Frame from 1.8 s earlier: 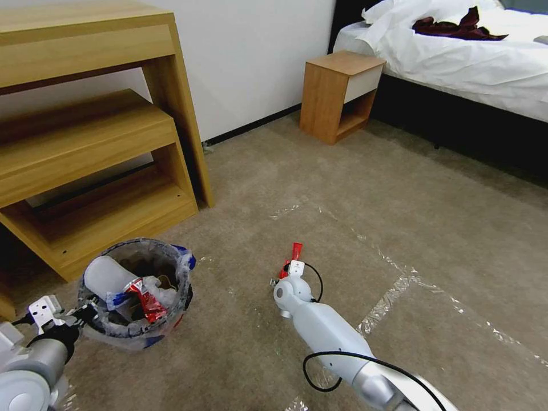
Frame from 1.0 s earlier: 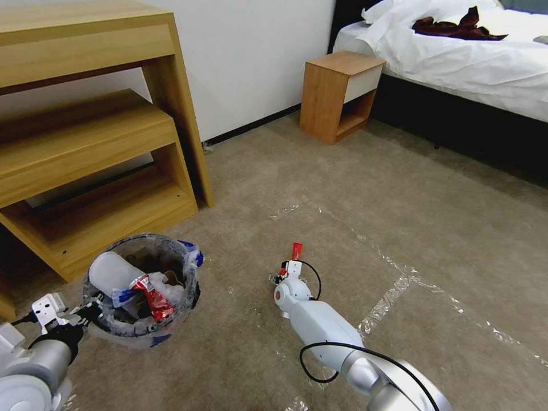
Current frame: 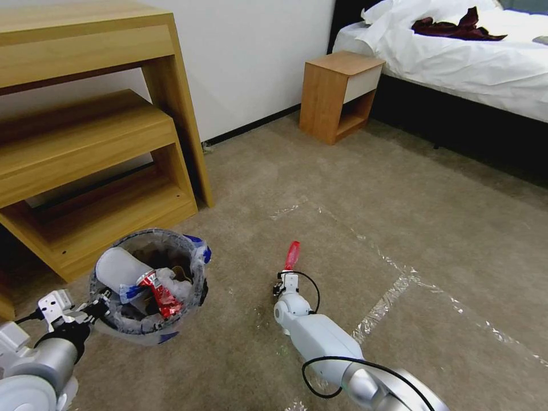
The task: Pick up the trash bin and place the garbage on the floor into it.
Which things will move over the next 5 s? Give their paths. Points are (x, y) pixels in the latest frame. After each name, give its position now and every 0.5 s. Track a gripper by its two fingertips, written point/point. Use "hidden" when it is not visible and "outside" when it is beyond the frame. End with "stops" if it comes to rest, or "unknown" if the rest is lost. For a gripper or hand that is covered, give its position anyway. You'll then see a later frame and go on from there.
trash bin with plastic liner: (149, 287) (144, 290) (144, 287) (154, 284) (164, 282) (170, 281) stops
red plastic wrapper: (289, 263) (288, 253) (302, 206) (295, 153) (231, 167) (173, 200) (152, 224) (147, 229) (143, 235) (142, 252) (141, 269)
robot's left gripper: (110, 288)/(110, 288) (106, 294)/(107, 293) (105, 288)/(105, 288) (118, 283)/(118, 283) (136, 278)/(136, 278) stops
robot's right gripper: (286, 282)/(282, 282) (276, 277)/(276, 277) (288, 221)/(288, 221) (279, 168)/(279, 168) (224, 188)/(224, 188) (158, 241)/(158, 241) (145, 261)/(144, 262) (140, 265)/(140, 266) (153, 257)/(141, 270) (163, 248)/(135, 280) (168, 241)/(140, 273)

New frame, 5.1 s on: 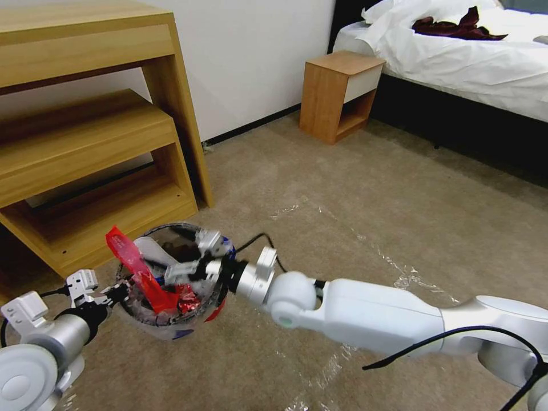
trash bin with plastic liner: (173, 281) (162, 280) (151, 278) (140, 278) (136, 279) (137, 279) (138, 280) (143, 282) (151, 284) (156, 288) (169, 300)
red plastic wrapper: (140, 272) (131, 271) (121, 270) (111, 270) (107, 270) (108, 272) (109, 273) (114, 275) (123, 276) (127, 279) (140, 290)
robot's left gripper: (137, 276)/(137, 276) (129, 276)/(129, 276) (113, 275)/(113, 274) (100, 276)/(101, 276) (95, 278)/(96, 278) (96, 279)/(97, 279) (97, 280)/(98, 280) (106, 282)/(107, 281) (113, 284)/(114, 284) (115, 286)/(115, 285) (135, 296)/(136, 296)
robot's right gripper: (173, 231)/(144, 262) (227, 147)/(194, 165) (379, 81)/(346, 81) (493, 152)/(442, 154) (473, 215)/(425, 211) (459, 223)/(411, 220) (455, 222)/(408, 219) (451, 221)/(405, 218) (447, 221)/(402, 219) stops

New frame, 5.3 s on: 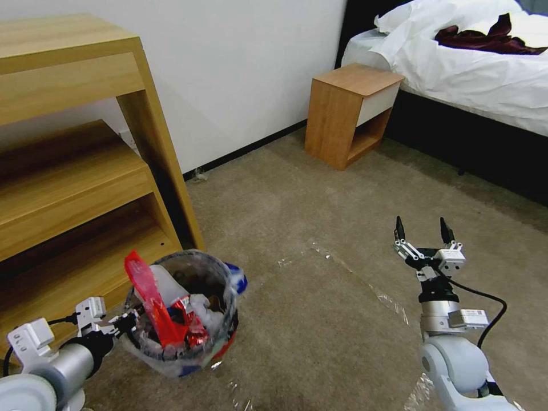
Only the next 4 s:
trash bin with plastic liner: (181, 313) (188, 325) (189, 327) (189, 328) (188, 328) (188, 328) (183, 326) (180, 322) (177, 322)
red plastic wrapper: (153, 301) (161, 310) (162, 312) (162, 313) (161, 312) (160, 312) (157, 311) (154, 307) (152, 307)
robot's left gripper: (145, 306)/(145, 305) (151, 314)/(152, 314) (153, 319)/(153, 319) (152, 319)/(152, 318) (151, 318)/(152, 318) (150, 319)/(151, 318) (147, 317)/(148, 317) (144, 315)/(145, 314) (141, 314)/(142, 313)

